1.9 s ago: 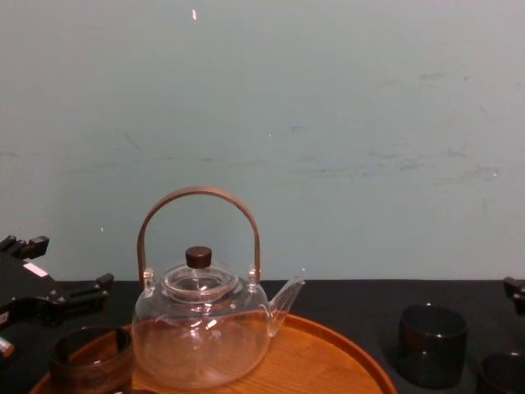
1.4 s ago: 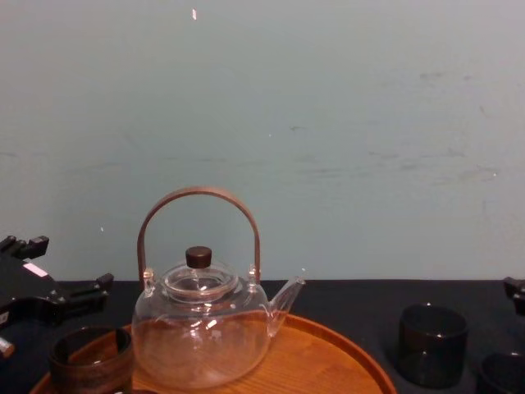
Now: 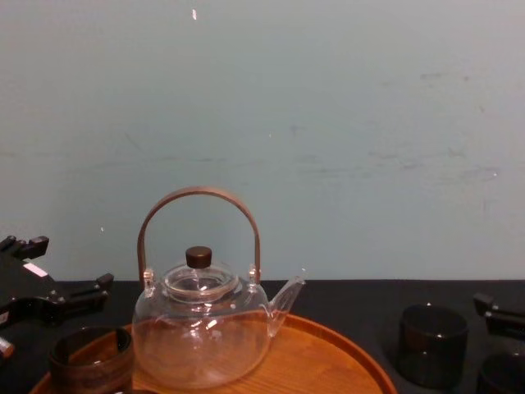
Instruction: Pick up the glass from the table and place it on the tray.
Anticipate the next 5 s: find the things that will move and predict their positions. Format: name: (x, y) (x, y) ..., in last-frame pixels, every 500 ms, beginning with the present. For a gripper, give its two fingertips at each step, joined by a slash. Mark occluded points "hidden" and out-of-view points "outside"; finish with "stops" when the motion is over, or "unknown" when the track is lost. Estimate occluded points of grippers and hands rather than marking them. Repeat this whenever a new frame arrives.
right gripper: (478, 303)/(523, 271) (484, 332)/(523, 299) (489, 361)/(523, 328) (499, 382)/(523, 349) outside outside outside outside outside (477, 392)/(523, 361) (477, 392)/(523, 364)

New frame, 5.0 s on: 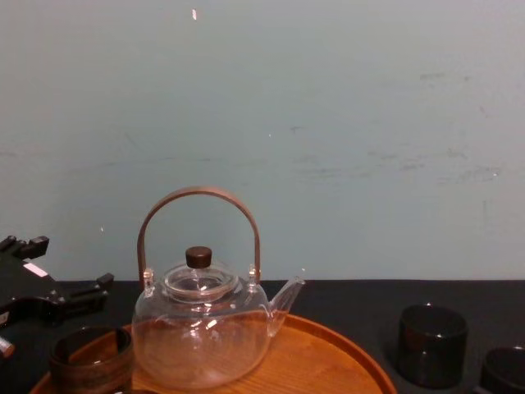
dark tinted glass cup: (518, 391) (518, 391) (507, 384) (453, 367) (396, 355) (327, 378) (283, 392) (258, 392) (249, 392) stops
right gripper: (477, 392)/(523, 364) (478, 392)/(523, 364) (466, 388)/(519, 357) (411, 378)/(462, 339) (352, 372)/(403, 327) (281, 392)/(337, 348) (239, 392)/(293, 367) (216, 392)/(269, 379) (207, 392)/(259, 391) (204, 392)/(257, 392) (200, 392)/(260, 392)

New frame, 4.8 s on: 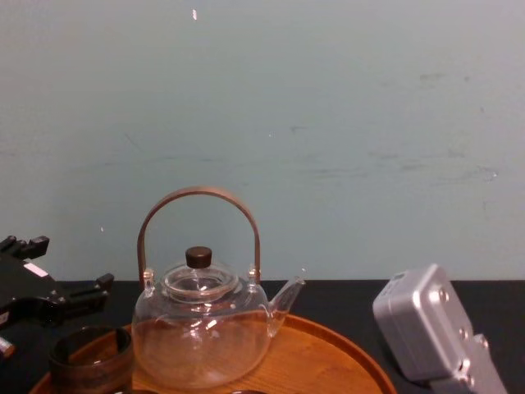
right gripper: (202, 392)/(258, 392) (197, 392)/(264, 392) (237, 392)/(296, 354) (338, 392)/(393, 348) (413, 389)/(466, 347) (425, 376)/(480, 340) (436, 363)/(495, 333) (431, 352)/(489, 325) (415, 345)/(470, 320) (407, 342)/(457, 318) (404, 341)/(451, 318)

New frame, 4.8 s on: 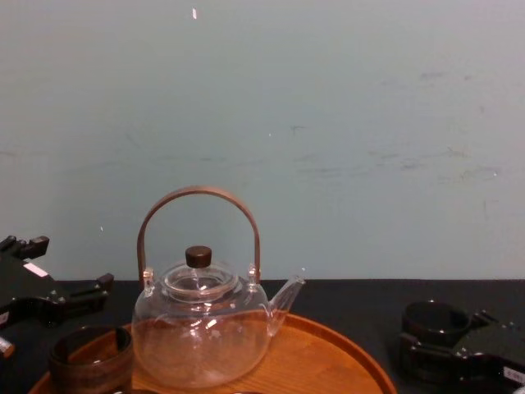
dark tinted glass cup: (436, 341) (436, 341) (436, 341) (426, 325) (394, 327) (357, 334) (320, 341) (313, 356) (308, 367) stops
right gripper: (404, 341)/(452, 318) (406, 341)/(451, 319) (406, 341)/(450, 319) (394, 328)/(441, 302) (362, 331)/(409, 301) (325, 339)/(371, 306) (288, 346)/(334, 311) (281, 362)/(328, 324) (281, 361)/(331, 319) (302, 326)/(353, 284) (365, 317)/(422, 279)

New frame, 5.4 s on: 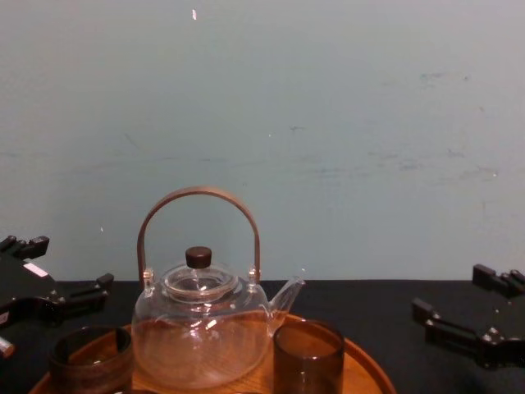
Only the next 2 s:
right gripper: (416, 309)/(477, 275) (435, 326)/(497, 294) (443, 335)/(505, 304) (445, 336)/(507, 306) (447, 333)/(509, 303)

